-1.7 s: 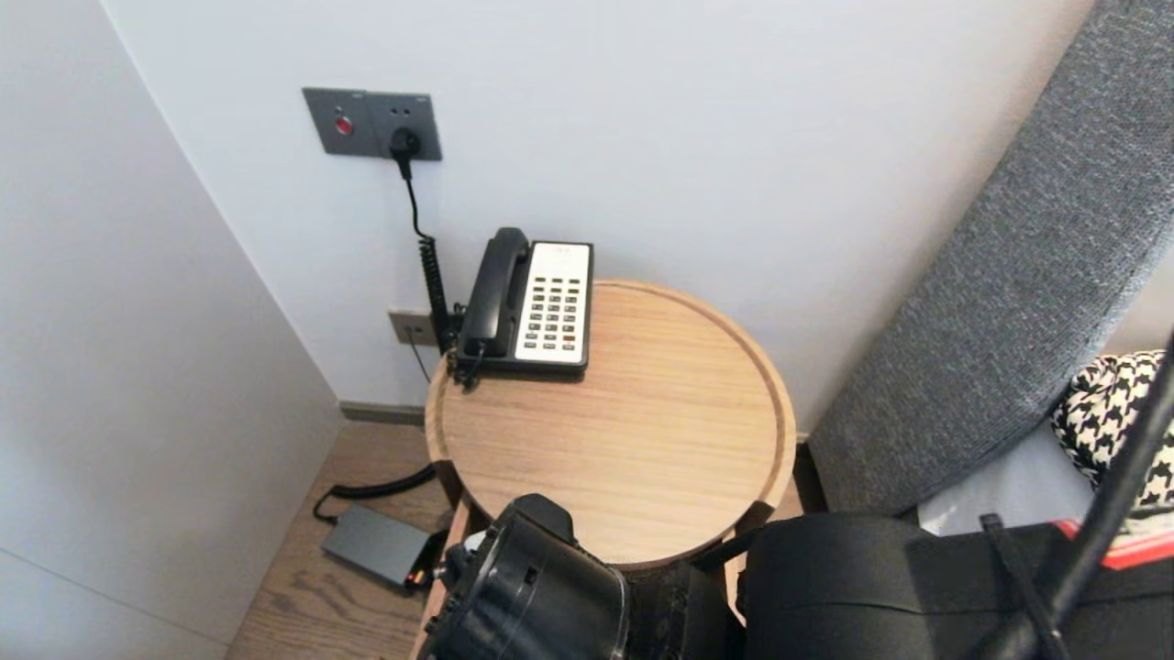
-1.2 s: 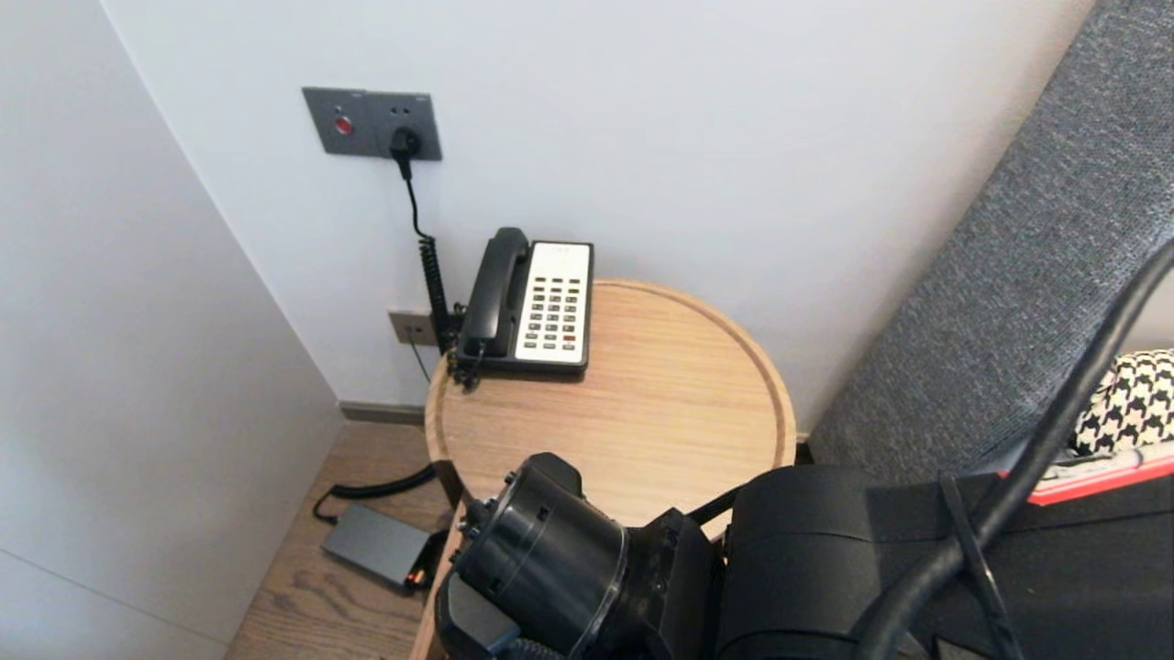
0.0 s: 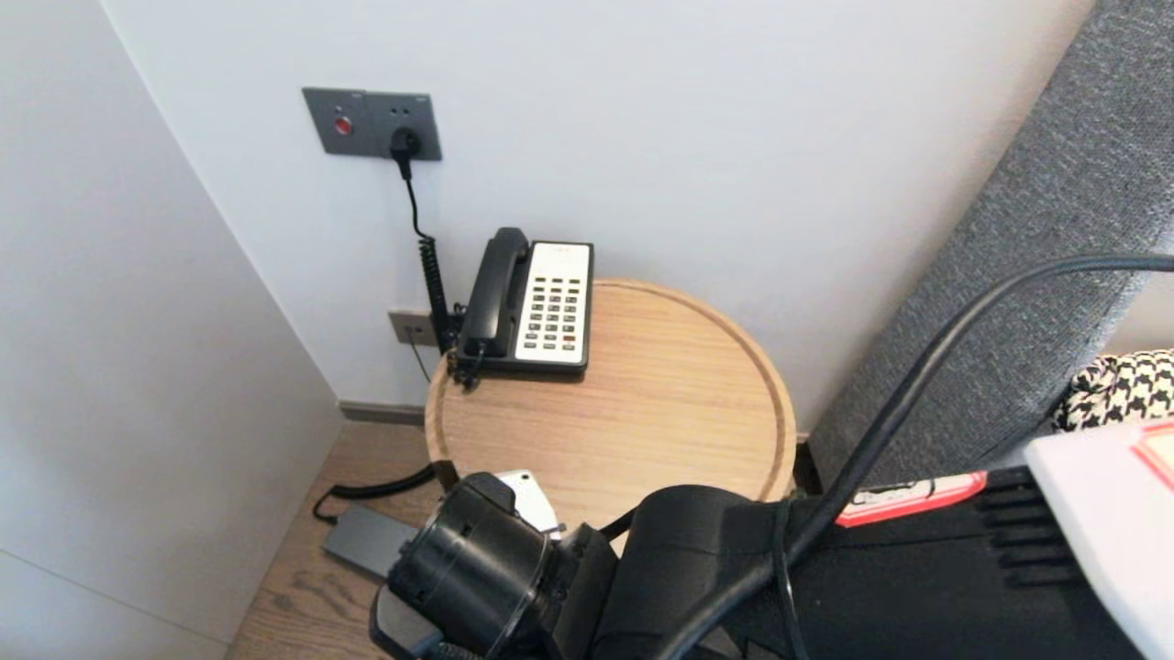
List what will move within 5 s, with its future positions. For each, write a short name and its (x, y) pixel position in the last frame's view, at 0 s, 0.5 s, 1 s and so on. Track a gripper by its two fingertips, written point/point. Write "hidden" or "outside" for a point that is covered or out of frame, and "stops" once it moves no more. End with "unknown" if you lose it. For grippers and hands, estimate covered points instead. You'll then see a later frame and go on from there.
robot's right gripper: (475, 647)/(535, 622) (484, 643)/(541, 617) (505, 614)/(560, 590) (495, 616)/(552, 590) (489, 625)/(547, 606) (487, 630)/(544, 612) (481, 626)/(538, 615) (496, 594)/(551, 586) (484, 593)/(538, 587) (485, 601)/(537, 594) (487, 608)/(538, 601)

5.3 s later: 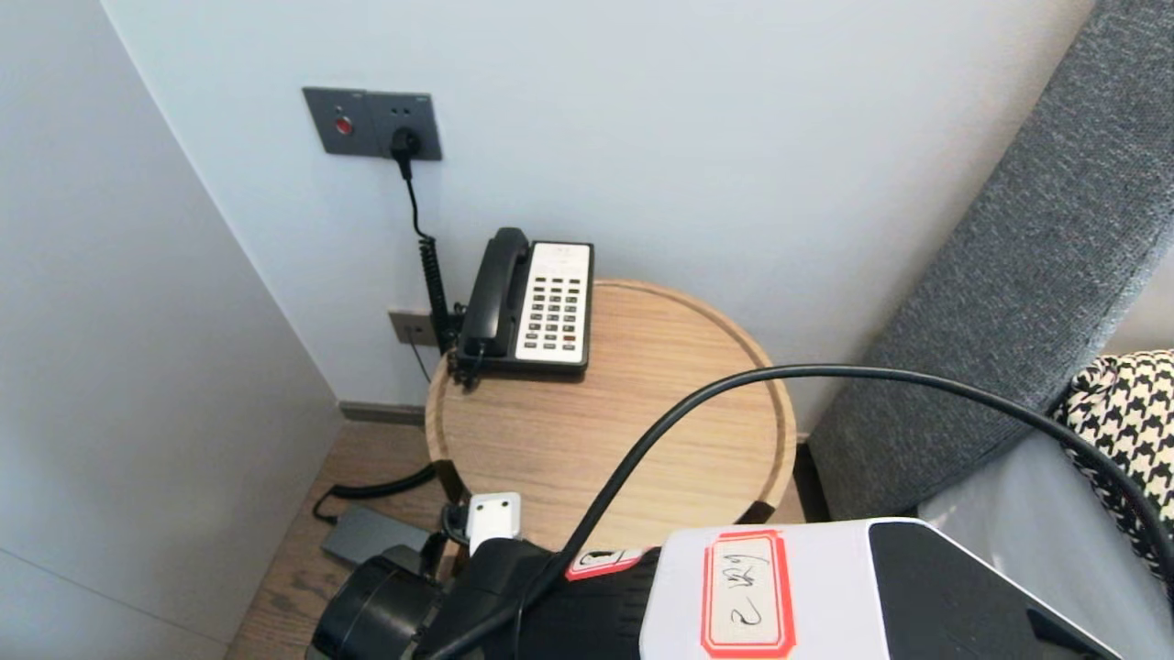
robot's right gripper: (492, 611)/(542, 604) (496, 614)/(545, 603) (494, 617)/(544, 606) (481, 622)/(562, 603) (477, 616)/(578, 591) (465, 642)/(591, 612) (500, 632)/(639, 601) (573, 538)/(704, 529) (644, 459)/(764, 466) (721, 436)/(827, 447) (842, 483)/(863, 485)

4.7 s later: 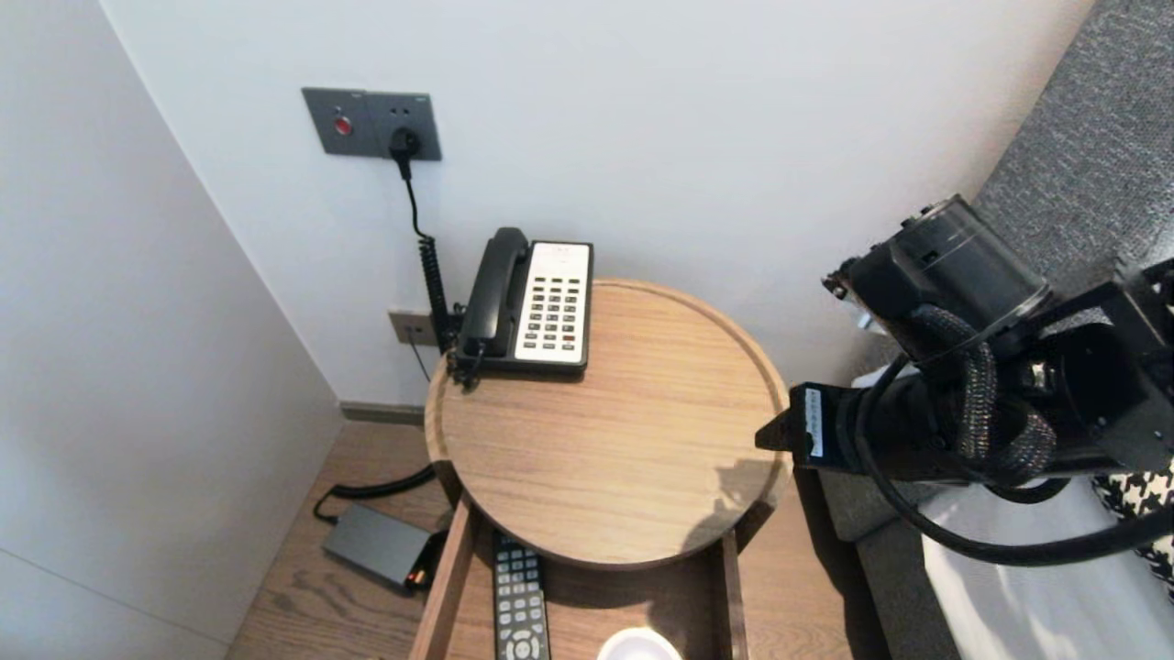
curved wooden drawer: (580, 645) (580, 645) (580, 645) (580, 645) (580, 645) (580, 645) (580, 645) (578, 637) (580, 621) (583, 605) (585, 588)
black remote control: (523, 627) (523, 627) (523, 627) (523, 627) (523, 627) (523, 627) (523, 627) (523, 617) (527, 601) (532, 586) (536, 569)
round white container: (638, 658) (638, 658) (638, 658) (638, 658) (638, 658) (638, 658) (638, 658) (635, 651) (636, 633) (637, 614) (639, 595)
robot's right gripper: (760, 441)/(839, 450) (883, 529)/(887, 530) outside outside outside outside outside outside outside outside outside

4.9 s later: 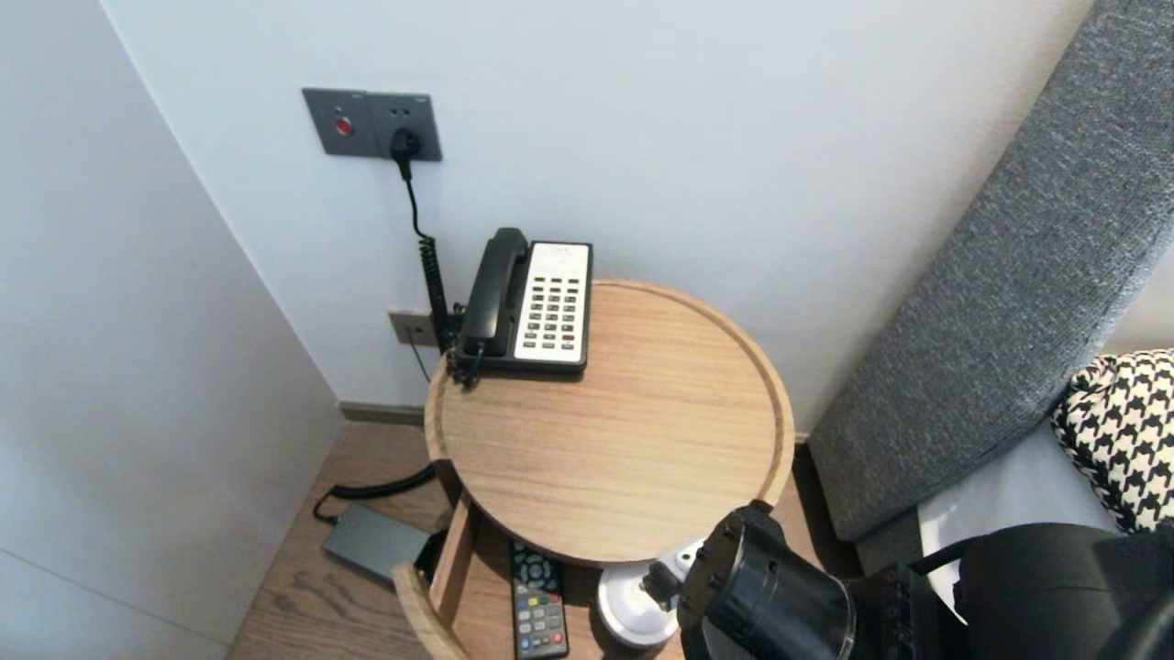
curved wooden drawer: (585, 590) (588, 571) (591, 552) (595, 531) (598, 513) stops
black remote control: (536, 572) (540, 550) (545, 528) (548, 508) hidden hidden hidden hidden hidden hidden hidden
round white container: (638, 598) (641, 575) (644, 552) hidden hidden hidden hidden hidden hidden hidden hidden
robot's right gripper: outside outside (676, 648)/(678, 646) (669, 621)/(672, 619) (669, 598)/(672, 596) (667, 582)/(670, 580) (675, 589)/(678, 588) (717, 597)/(720, 596) (832, 574)/(835, 573) (977, 558)/(980, 557) (1066, 576)/(1070, 576)

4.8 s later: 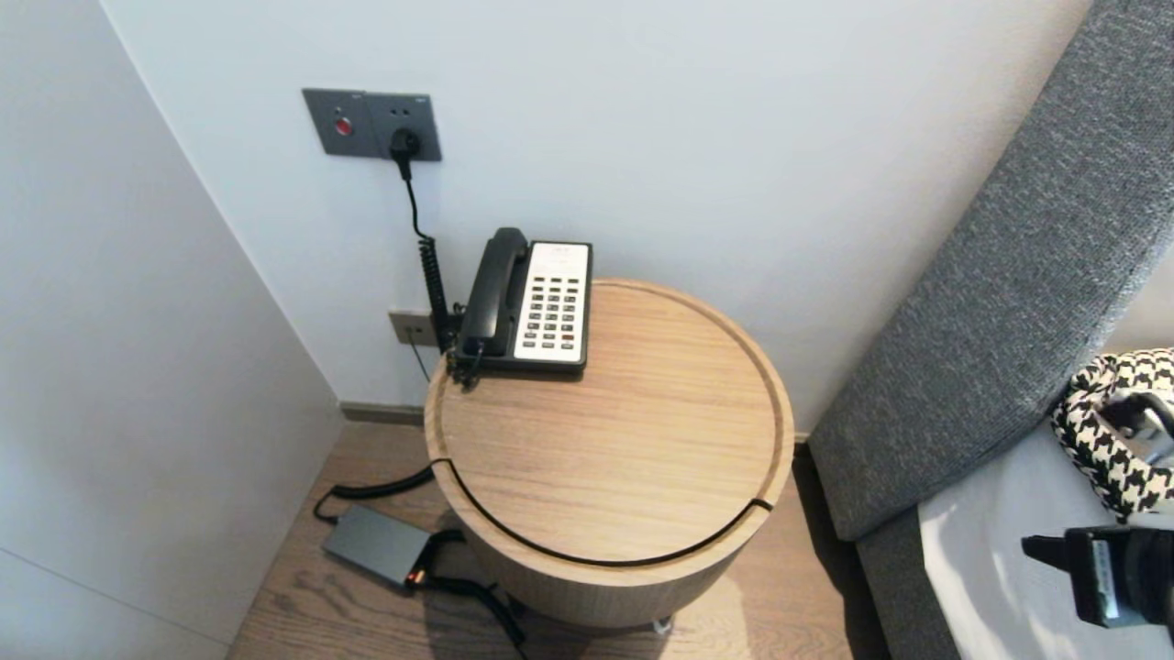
robot's right gripper: (1031, 546)/(1035, 546) (1076, 646)/(1080, 645) outside outside outside outside stops

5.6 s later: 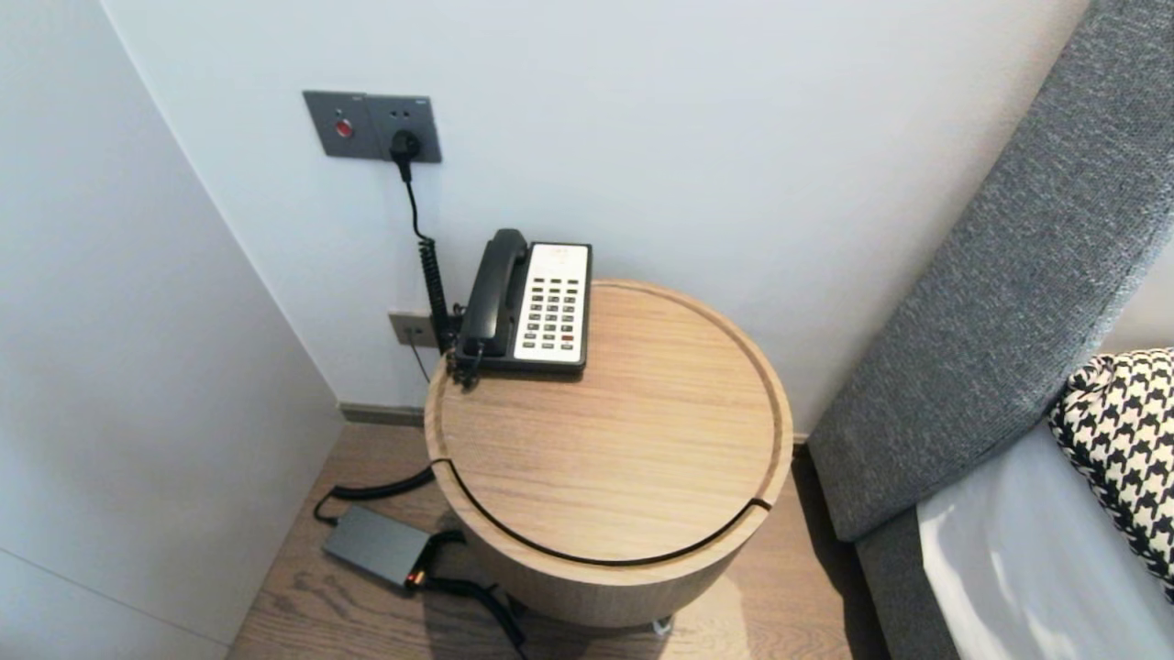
robot's left gripper: outside outside outside (70, 398)/(72, 397) (258, 400)/(261, 400) (450, 424)/(452, 424) (500, 505)/(502, 505) (507, 525)/(509, 525) (508, 532)/(510, 532) (515, 543)/(517, 543) (512, 556)/(514, 557)

